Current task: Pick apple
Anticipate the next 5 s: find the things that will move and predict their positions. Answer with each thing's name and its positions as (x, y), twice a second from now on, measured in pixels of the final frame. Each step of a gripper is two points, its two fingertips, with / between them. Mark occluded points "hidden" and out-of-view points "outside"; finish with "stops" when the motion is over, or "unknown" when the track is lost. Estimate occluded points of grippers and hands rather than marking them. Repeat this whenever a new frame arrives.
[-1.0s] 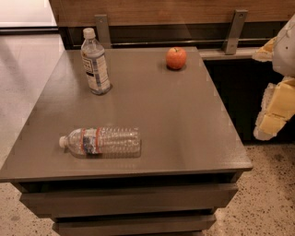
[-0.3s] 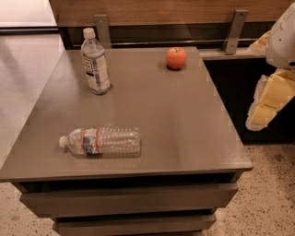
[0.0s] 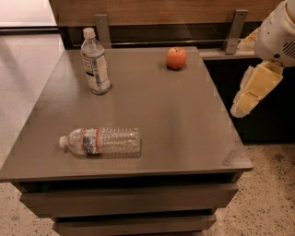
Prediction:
robot gripper: (236, 114)/(239, 47) (224, 100)/(234, 45) (217, 93)/(230, 44) (211, 84)/(224, 37) (202, 78)/(213, 34) (193, 74)/(203, 34) (188, 75)/(199, 36) (183, 75)/(195, 38) (178, 75)/(191, 39) (175, 75)/(189, 40) (171, 76)/(186, 41)

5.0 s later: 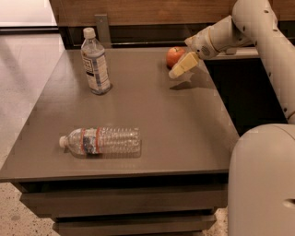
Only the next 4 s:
red apple: (176, 58) (176, 58) (176, 58) (176, 58) (176, 58) (172, 60) (171, 59) (170, 53) (171, 45)
robot gripper: (171, 76)/(186, 41) (172, 75)/(188, 43) (173, 76)/(190, 44) (173, 74)/(189, 46) (170, 72)/(184, 47) (169, 67)/(174, 52) (167, 67)/(171, 53) (167, 61)/(172, 47) (168, 54)/(172, 39)

